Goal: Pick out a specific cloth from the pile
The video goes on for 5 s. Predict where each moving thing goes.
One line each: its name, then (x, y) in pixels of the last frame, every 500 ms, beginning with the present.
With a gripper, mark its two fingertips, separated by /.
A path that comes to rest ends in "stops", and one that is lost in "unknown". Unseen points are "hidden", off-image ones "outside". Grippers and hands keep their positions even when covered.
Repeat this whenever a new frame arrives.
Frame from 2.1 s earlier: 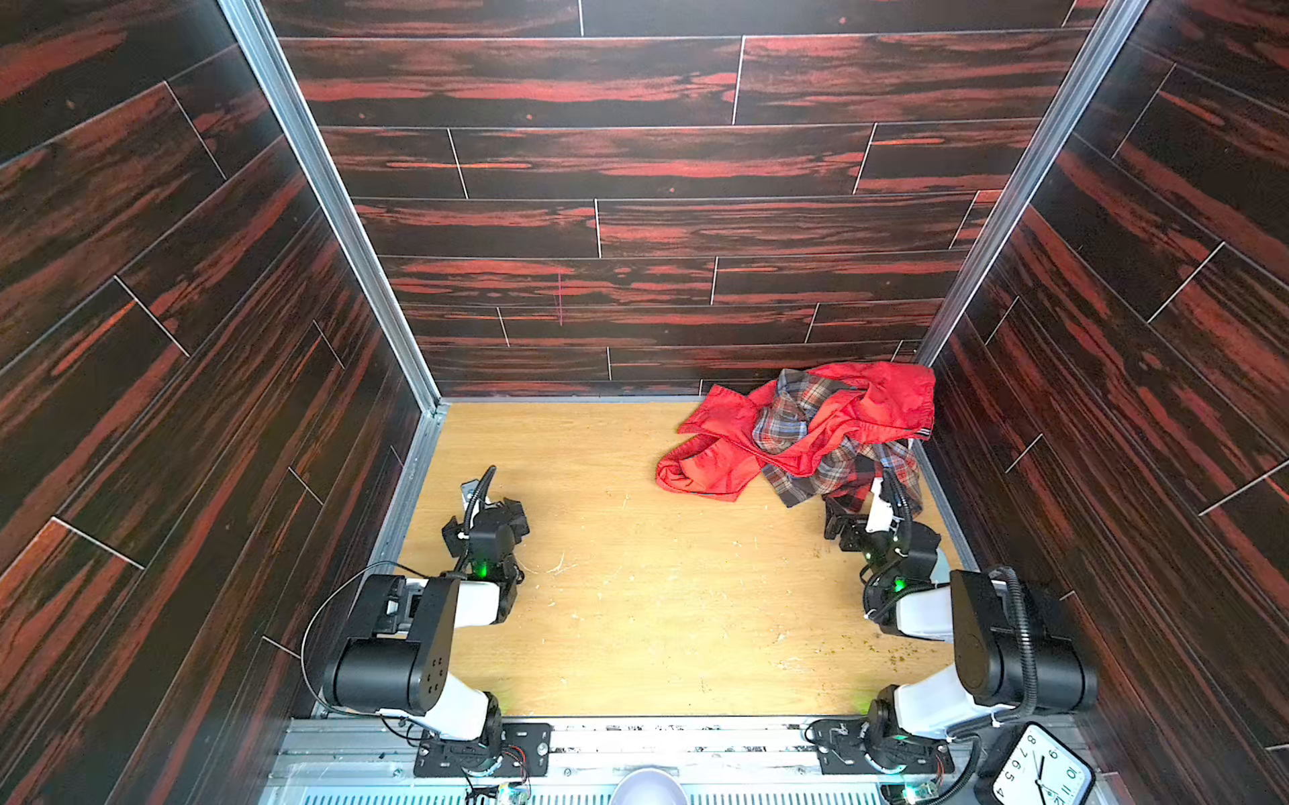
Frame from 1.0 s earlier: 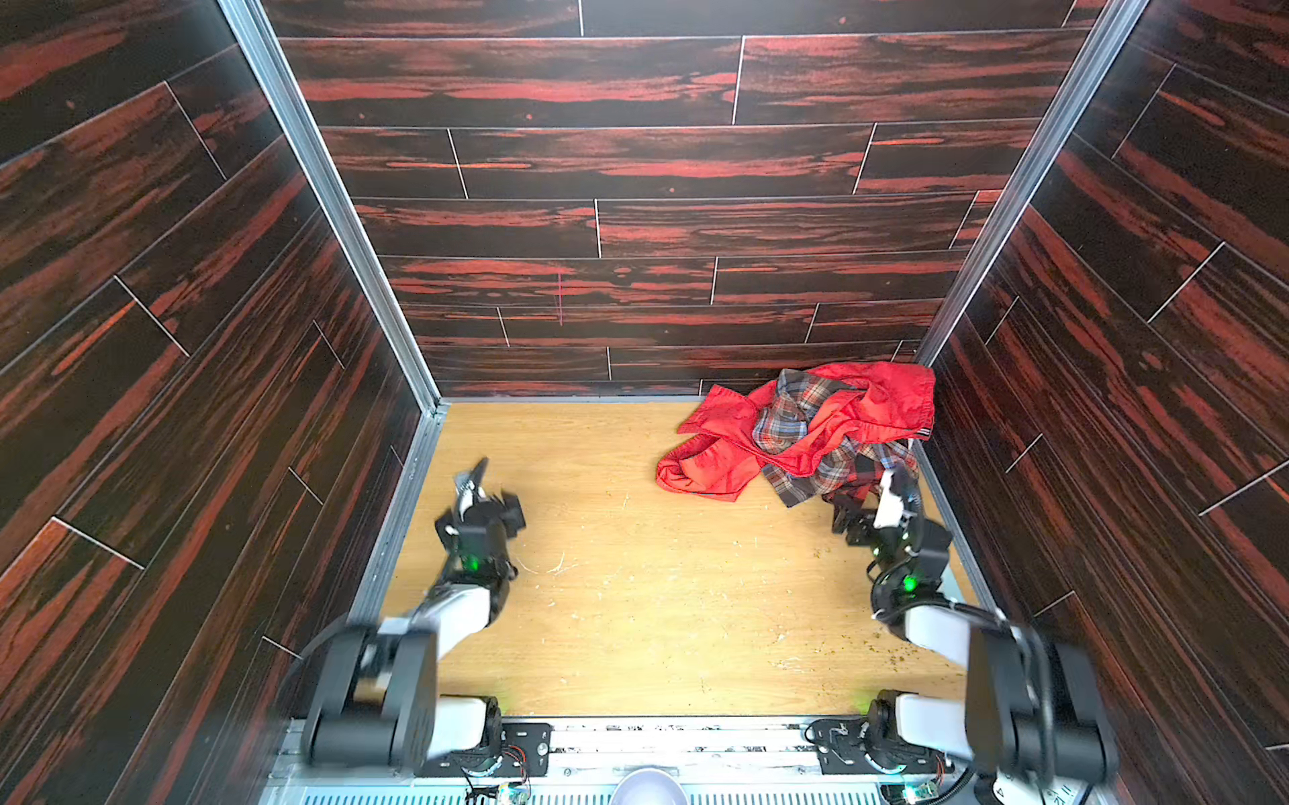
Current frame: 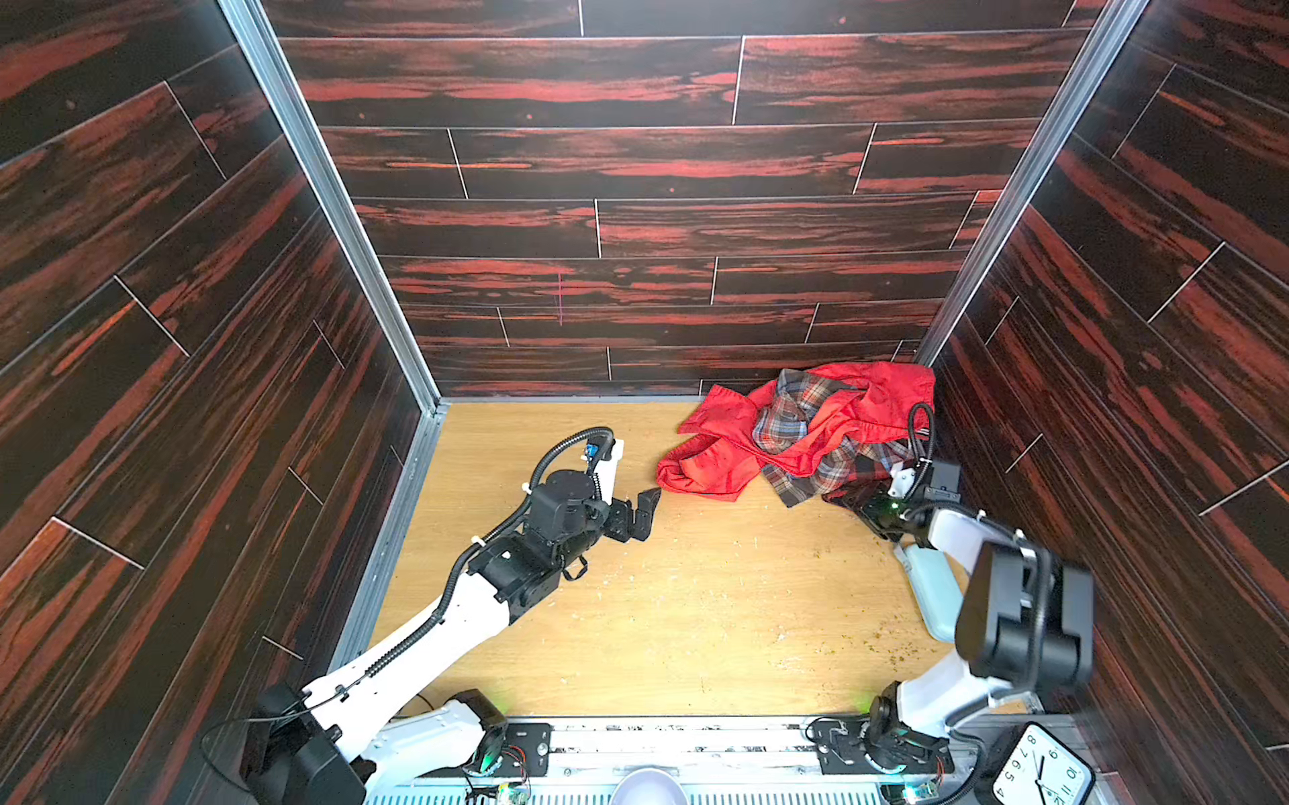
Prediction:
red and black checked shirt: (866, 467) (866, 467) (866, 467) (870, 464) (880, 429) (850, 354) (660, 411) (634, 469) (626, 484) stops
robot's left gripper: (607, 474)/(658, 491) (610, 476)/(661, 492) (607, 475)/(659, 490) (602, 473)/(654, 486) (574, 468)/(631, 482) (565, 470)/(622, 483) (500, 500)/(562, 505) (487, 520)/(550, 522) (491, 535)/(551, 544) (482, 556)/(539, 564) (479, 562)/(537, 570)
robot's right gripper: (845, 498)/(859, 512) (850, 498)/(862, 512) (854, 491)/(867, 505) (852, 495)/(854, 496) (887, 371)/(888, 372) (889, 149)/(889, 150) (655, 206)/(655, 206) (605, 308)/(606, 309) (605, 477)/(635, 476) (612, 505)/(646, 489) (600, 536)/(627, 519)

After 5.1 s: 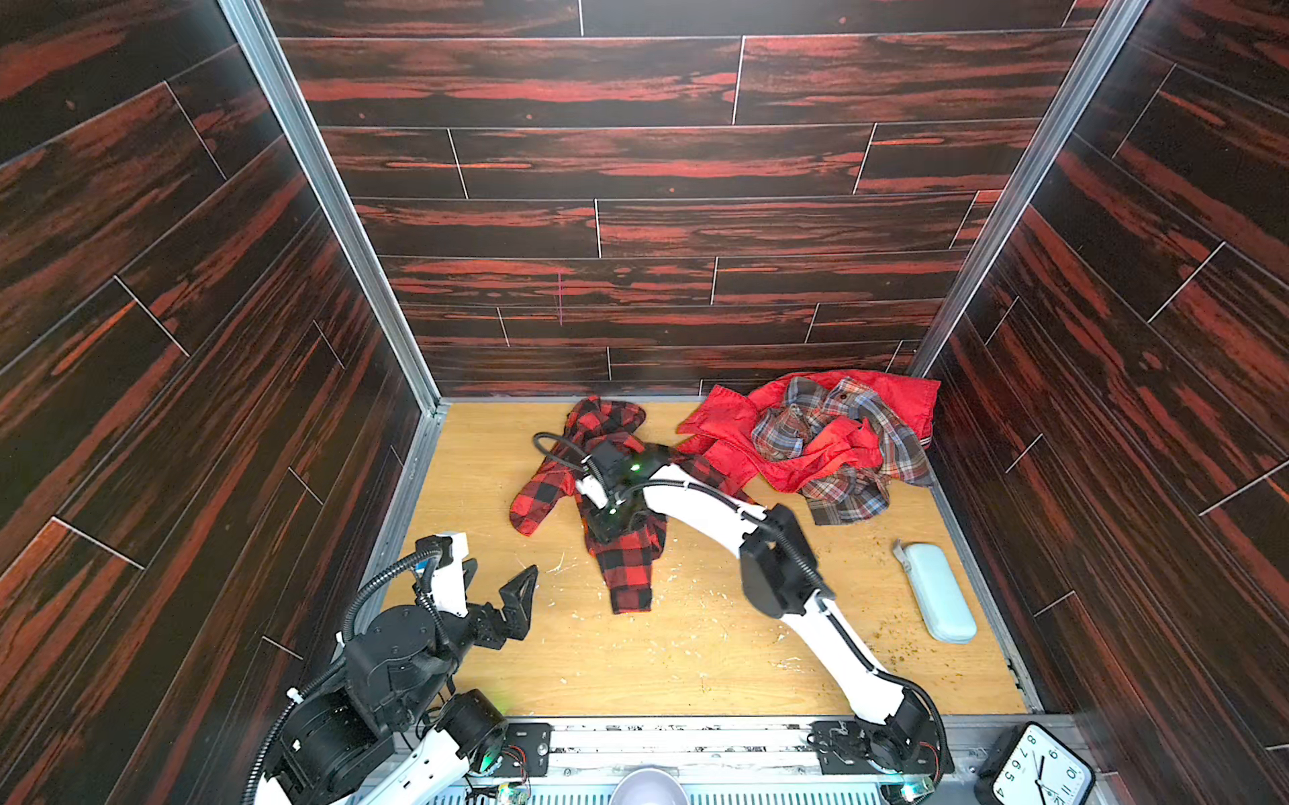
red and black checked shirt: (620, 487) (618, 480) (615, 474) (617, 475) (618, 477) (618, 477) (618, 477) (611, 475) (578, 473) (572, 497) (572, 497)
robot's left gripper: (478, 562)/(536, 570) (474, 562)/(533, 569) (464, 563)/(523, 569) (478, 560)/(535, 568) (498, 556)/(553, 565) (510, 551)/(566, 561) (506, 551)/(561, 560) (499, 551)/(555, 560) (487, 548)/(545, 553) (485, 536)/(548, 538) (516, 510)/(573, 508)
robot's right gripper: (597, 537)/(616, 525) (572, 471)/(574, 470) (540, 345)/(541, 345) (581, 402)/(617, 386) (696, 503)/(738, 491) (736, 527)/(776, 525) (739, 521)/(753, 520) (719, 486)/(720, 485) (546, 384)/(547, 383) (554, 461)/(587, 446) (665, 466)/(707, 454)

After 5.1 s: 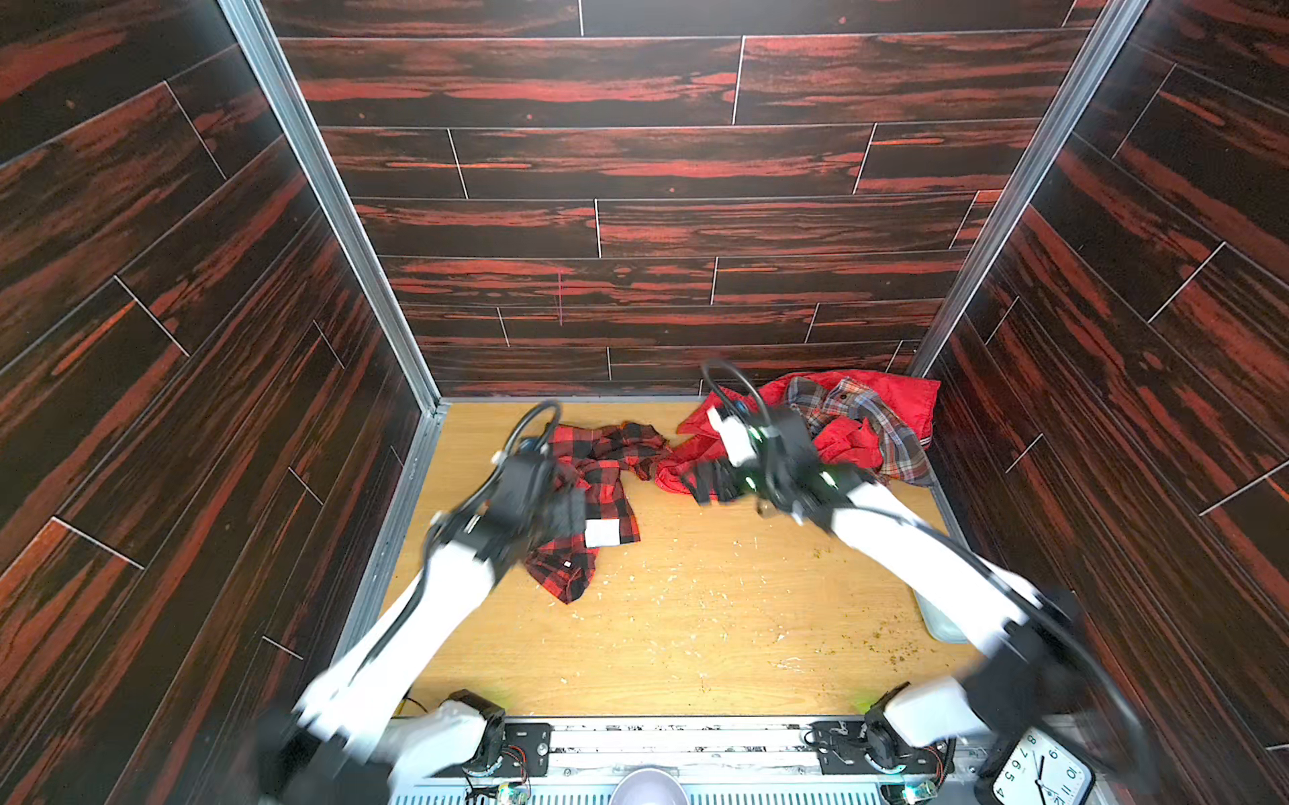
red and black checked shirt: (572, 497) (572, 497) (563, 442) (577, 396) (570, 388) (556, 442) (558, 477) (558, 479) (556, 477) (553, 467) (552, 465)
robot's left gripper: (526, 504)/(581, 501) (557, 479)/(602, 481) (570, 475)/(575, 475) (558, 352)/(566, 352) (537, 379)/(545, 380) (536, 443)/(542, 443) (533, 466)/(540, 467) (524, 472)/(541, 475) (521, 437)/(553, 442) (610, 444)/(635, 456) (616, 454)/(640, 462)
robot's right gripper: (681, 478)/(724, 464) (708, 530)/(748, 515) (711, 529)/(752, 514) (709, 530)/(751, 515) (710, 529)/(752, 514) (710, 526)/(752, 511) (704, 528)/(745, 513) (706, 529)/(747, 514) (704, 527)/(745, 513) (709, 532)/(750, 517) (717, 537)/(759, 522)

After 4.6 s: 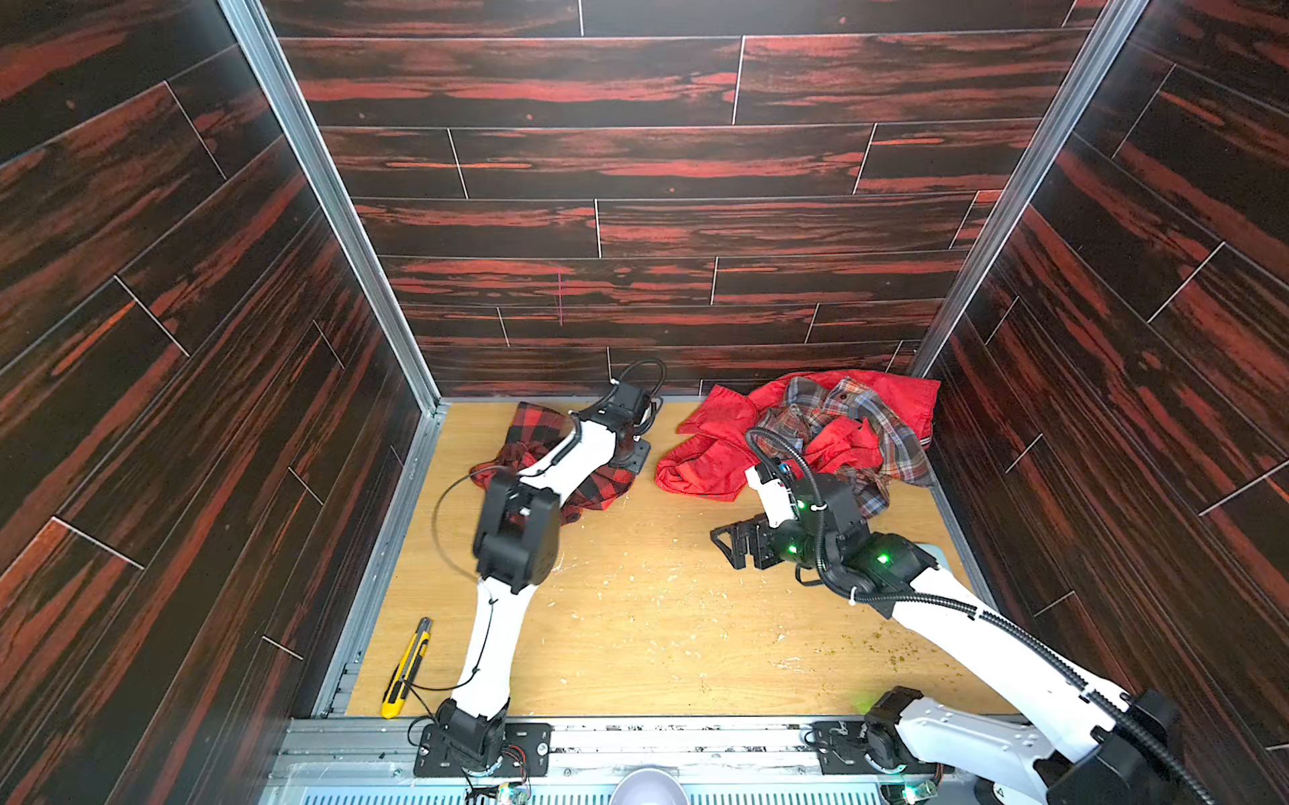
robot's left gripper: (612, 449)/(636, 460) (616, 456)/(641, 464) (627, 463)/(632, 464) (610, 446)/(612, 446) (511, 442)/(513, 442) (488, 482)/(490, 482) (477, 472)/(499, 466) (507, 470)/(531, 462) (512, 491)/(549, 477) (473, 463)/(523, 450) (429, 569)/(481, 544)
robot's right gripper: (712, 535)/(753, 521) (717, 537)/(759, 523) (717, 538)/(759, 523) (716, 539)/(759, 524) (708, 540)/(748, 526) (705, 541)/(745, 526) (706, 542)/(746, 528) (706, 542)/(746, 528) (707, 541)/(748, 526) (733, 516)/(776, 505) (844, 511)/(896, 524)

